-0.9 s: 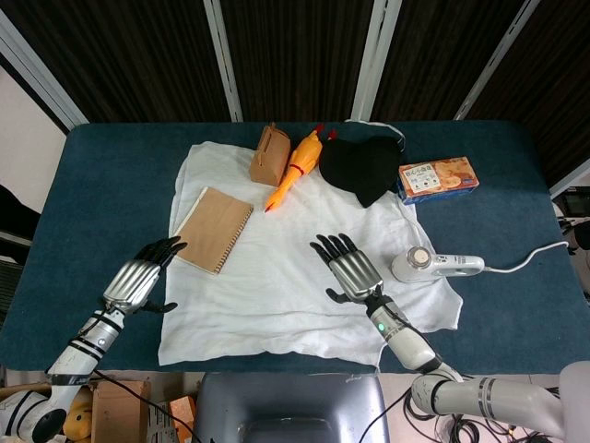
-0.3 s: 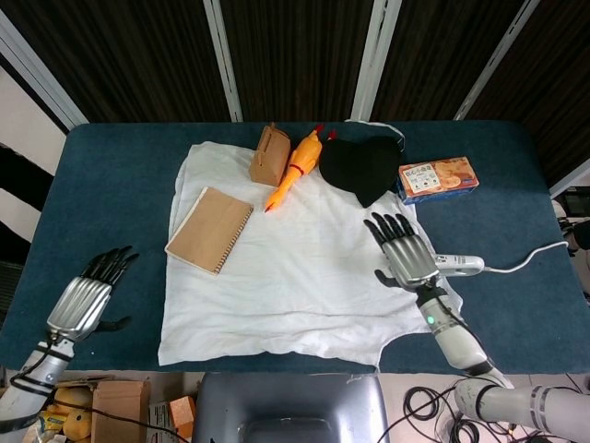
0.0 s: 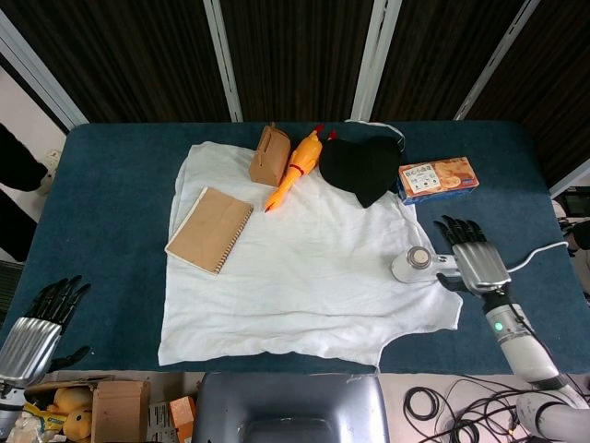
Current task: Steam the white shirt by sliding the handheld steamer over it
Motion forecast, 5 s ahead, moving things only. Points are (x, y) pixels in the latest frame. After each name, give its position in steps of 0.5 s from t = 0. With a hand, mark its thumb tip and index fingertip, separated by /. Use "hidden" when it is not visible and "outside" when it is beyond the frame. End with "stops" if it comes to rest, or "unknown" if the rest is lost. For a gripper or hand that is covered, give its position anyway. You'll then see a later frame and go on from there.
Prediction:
white handheld steamer: (433, 265) (433, 265) (433, 265) (432, 266) (434, 268) (434, 269) (426, 262) (405, 252) (377, 255) (359, 285) (367, 286)
left robot hand: (88, 348)/(89, 285) (92, 364)/(97, 301) (92, 363)/(98, 300) (91, 364)/(98, 301) (92, 365)/(98, 302) (91, 366)/(97, 303) (87, 367)/(93, 304) stops
right robot hand: (437, 274)/(434, 221) (454, 282)/(450, 248) (452, 280)/(451, 252) (442, 278)/(442, 253) (441, 276)/(440, 254) (440, 276)/(439, 257) (431, 271)/(432, 251) (410, 261)/(411, 240) (382, 263)/(382, 243) (366, 293)/(364, 274) (372, 294)/(372, 276)

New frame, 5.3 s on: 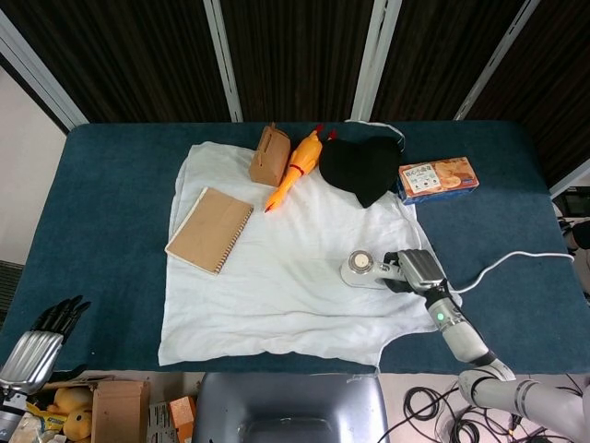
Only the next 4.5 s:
white handheld steamer: (381, 271) (421, 240) (411, 249) (365, 292) (346, 324) (366, 328) (415, 277) (431, 275) stops
right robot hand: (383, 280)/(384, 261) (421, 246)/(428, 229) (414, 255)/(418, 238) (373, 300)/(370, 280) (358, 330)/(353, 310) (379, 334)/(373, 314) (421, 287)/(422, 267) (435, 283)/(438, 266) (448, 284)/(449, 243) (474, 291)/(475, 240)

